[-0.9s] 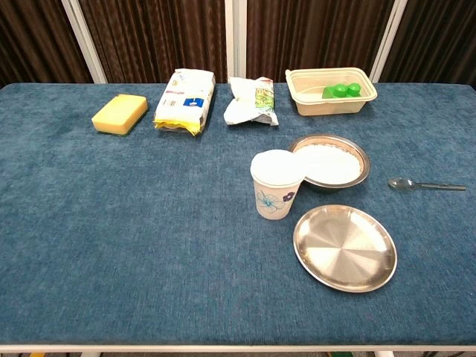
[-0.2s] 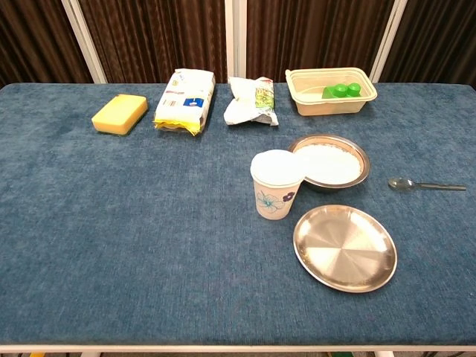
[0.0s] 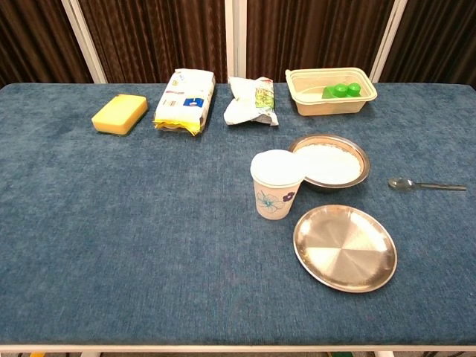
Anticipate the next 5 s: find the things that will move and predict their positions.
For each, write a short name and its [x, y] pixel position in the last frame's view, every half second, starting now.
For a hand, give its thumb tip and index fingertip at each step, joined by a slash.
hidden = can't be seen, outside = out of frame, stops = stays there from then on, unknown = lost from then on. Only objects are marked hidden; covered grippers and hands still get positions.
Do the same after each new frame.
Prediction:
clear plastic spoon: [422, 185] [422, 185] [422, 185] [422, 186] [422, 185] [421, 180] [411, 148] [367, 148] [339, 160] [350, 148] [352, 145]
five-fingered robot hand: outside [441, 192]/[444, 177] [434, 197]/[436, 181] [430, 194]/[435, 183] [429, 191]/[436, 184] [430, 186]/[438, 181] [423, 151]/[431, 144] [380, 148]/[386, 140] [349, 158]/[353, 150] [363, 146]/[370, 137] [362, 146]/[370, 138]

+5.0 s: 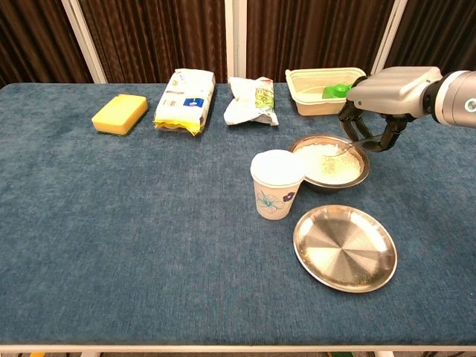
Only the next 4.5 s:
clear plastic spoon: [352, 145] [345, 125] [313, 135] [281, 138] [283, 144] [289, 141] [335, 138] [361, 213] [346, 232] [336, 243]
five-fingered robot hand: [362, 146]/[370, 138] [356, 127]/[363, 119] [324, 133]/[331, 121] [290, 122]/[292, 112] [291, 131]/[292, 121] [300, 127]/[301, 116] [347, 141]/[353, 125] [370, 218]/[375, 205] [402, 189]/[395, 164] [421, 172]/[408, 140]

